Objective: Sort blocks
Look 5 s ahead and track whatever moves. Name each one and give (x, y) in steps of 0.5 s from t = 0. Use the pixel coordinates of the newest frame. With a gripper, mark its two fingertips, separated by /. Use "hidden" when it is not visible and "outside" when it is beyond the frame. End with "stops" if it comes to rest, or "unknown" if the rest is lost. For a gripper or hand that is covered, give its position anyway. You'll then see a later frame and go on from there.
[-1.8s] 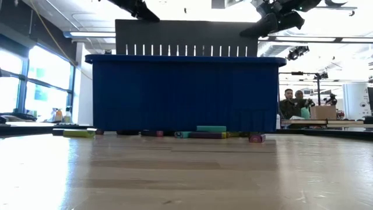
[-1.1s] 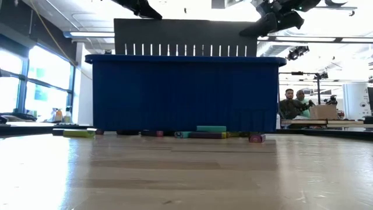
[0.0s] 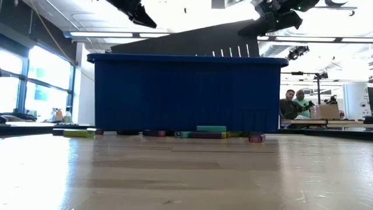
long black slotted divider: (189, 62) (190, 62) (190, 62) (191, 61) (189, 57) (188, 52) (187, 49) (188, 51) (193, 58) stops
robot's left gripper: (155, 28)/(156, 27) (152, 34)/(151, 31) (150, 54)/(150, 53) (154, 48)/(154, 48) (156, 32)/(156, 32) (158, 31)/(158, 31) (163, 23)/(163, 23) (161, 23)/(161, 23) (159, 17)/(159, 17) (145, 29)/(145, 28) (126, 36)/(126, 34)

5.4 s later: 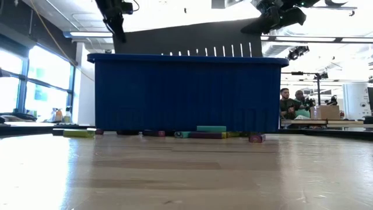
long black slotted divider: (191, 57) (190, 53) (189, 50) (187, 48) (186, 47) (188, 50) stops
robot's left gripper: (124, 45)/(124, 43) (125, 51)/(125, 51) (127, 31)/(127, 31) (128, 32)/(128, 32) (127, 32)/(127, 32) (130, 38)/(130, 38) (129, 36)/(129, 36) (127, 37)/(127, 37) stops
robot's right gripper: (239, 38)/(239, 38) (240, 38)/(240, 38) (237, 31)/(237, 31) (237, 33)/(237, 33) (237, 34)/(237, 34) (237, 34)/(237, 34) (238, 35)/(238, 35) (238, 34)/(238, 34) (238, 34)/(238, 34) (237, 30)/(237, 30) (236, 40)/(236, 40)

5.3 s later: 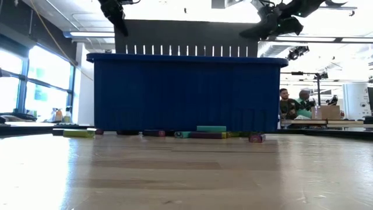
blue plastic bin: (186, 93) (187, 93) (188, 93) (188, 93) (194, 92) (195, 92) (196, 90) (198, 88) stops
long black slotted divider: (186, 52) (187, 58) (187, 64) (187, 70) (193, 75) (195, 80) (196, 80) hidden hidden hidden hidden
teal block: (212, 129) (212, 129) (212, 129) (212, 129) (212, 129) (212, 129) (213, 129) (222, 136) (226, 139) stops
purple block with pink end: (154, 134) (155, 134) (156, 134) (157, 134) (157, 134) (157, 134) (157, 134) (158, 135) (159, 135) stops
robot's left gripper: (128, 36)/(128, 36) (129, 36)/(129, 36) (131, 42)/(131, 42) (132, 49)/(132, 49) (133, 57)/(133, 57) (132, 67)/(132, 67) (132, 59)/(132, 59) (131, 64)/(131, 64) (133, 64)/(132, 62) (154, 57)/(153, 55) (166, 58)/(164, 56)
robot's right gripper: (237, 42)/(237, 42) (237, 44)/(237, 44) (239, 51)/(239, 51) (236, 64)/(236, 64) (238, 65)/(238, 65) (239, 71)/(239, 71) (241, 69)/(241, 69) (243, 69)/(243, 69) (245, 66)/(244, 69) (222, 52)/(221, 55) (211, 63)/(210, 65)

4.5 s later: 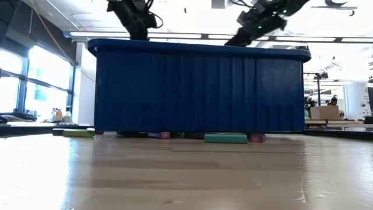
blue plastic bin: (199, 87) (200, 86) (201, 85) (203, 82) stops
purple block with pink end: (159, 135) (162, 135) (166, 136) (174, 136) stops
robot's left gripper: (154, 57)/(153, 55) (166, 58)/(164, 56) (163, 58)/(161, 55) (165, 52)/(162, 48) (170, 53)/(167, 49) (166, 63)/(163, 59) (167, 59)/(165, 54) (178, 38)/(178, 34) (173, 31)/(173, 30) (160, 56)/(160, 56) (157, 59)/(157, 59)
robot's right gripper: (222, 52)/(221, 55) (211, 63)/(210, 65) (212, 61)/(211, 64) (214, 59)/(211, 63) (214, 60)/(211, 64) (213, 66)/(211, 69) (212, 57)/(211, 59) (208, 49)/(209, 50) (216, 47)/(216, 47) (223, 69)/(223, 69) (221, 62)/(221, 62)

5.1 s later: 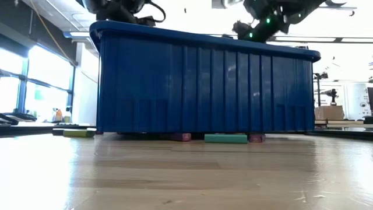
blue plastic bin: (204, 80) (204, 80) (204, 80) (204, 80) (204, 81) (202, 81) (201, 82) (199, 89) (193, 78) (192, 78) (195, 88)
long black slotted divider: hidden hidden hidden hidden hidden hidden hidden hidden hidden (191, 78) (194, 90)
short grey cross divider: hidden hidden hidden hidden hidden hidden hidden hidden hidden (193, 75) (195, 86)
robot's left gripper: (157, 64)/(157, 64) (158, 46)/(158, 46) (125, 44)/(127, 43) (112, 56)/(121, 54) (104, 69)/(114, 68) (110, 82)/(120, 82) (112, 83)/(117, 82) (123, 56)/(127, 56) (126, 31)/(128, 31) (135, 51)/(137, 51) (139, 73)/(142, 73)
robot's right gripper: (223, 71)/(223, 71) (224, 58)/(224, 58) (248, 70)/(248, 70) (244, 83)/(251, 84) (245, 88)/(254, 89) (242, 99)/(251, 101) (243, 100)/(246, 100) (244, 71)/(246, 72) (240, 52)/(242, 53) (239, 65)/(240, 65) (241, 81)/(244, 81)

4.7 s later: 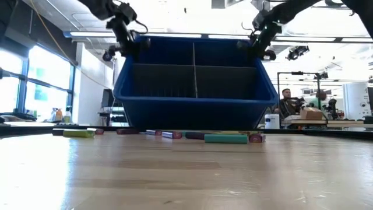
blue plastic bin: (195, 84) (195, 91) (194, 94) (193, 97) (195, 90) (196, 95) (200, 99) stops
long black slotted divider: (194, 86) (195, 93) (194, 95) (192, 97) hidden hidden hidden hidden hidden hidden hidden
short grey cross divider: (195, 82) (195, 89) (193, 91) (191, 95) hidden hidden hidden hidden hidden hidden hidden
robot's left gripper: (139, 62)/(141, 61) (139, 74)/(142, 73) (136, 73)/(140, 73) (132, 73)/(139, 73) (134, 71)/(141, 71) (134, 61)/(140, 61) (162, 38)/(167, 35) (169, 58)/(174, 58) (169, 77)/(174, 77) (163, 67)/(168, 67) (170, 57)/(174, 56)
robot's right gripper: (240, 71)/(242, 72) (241, 84)/(245, 86) (240, 81)/(244, 83) (240, 73)/(244, 75) (233, 69)/(237, 70) (222, 79)/(225, 80) (211, 85)/(215, 86) (207, 83)/(211, 85) (213, 73)/(217, 75) (213, 82)/(215, 83) (213, 89)/(214, 88)

